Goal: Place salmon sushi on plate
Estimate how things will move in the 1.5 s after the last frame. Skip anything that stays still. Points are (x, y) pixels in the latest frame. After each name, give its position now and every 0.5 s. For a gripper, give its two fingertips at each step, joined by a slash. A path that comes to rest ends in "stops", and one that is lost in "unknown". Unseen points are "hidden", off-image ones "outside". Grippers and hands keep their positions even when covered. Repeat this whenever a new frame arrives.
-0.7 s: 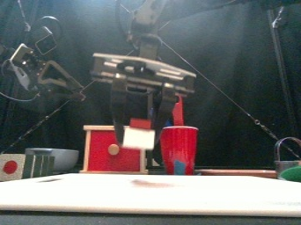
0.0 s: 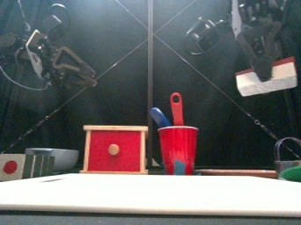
toy salmon sushi: (267, 78) (268, 111) (250, 140) (252, 157)
robot's left gripper: (94, 78)/(90, 66) (98, 69)/(94, 56) (94, 76)/(91, 64) (93, 79)/(91, 66)
robot's right gripper: (257, 85)/(259, 96) (264, 115)/(259, 120) (240, 146)/(248, 149) (241, 161)/(260, 163)

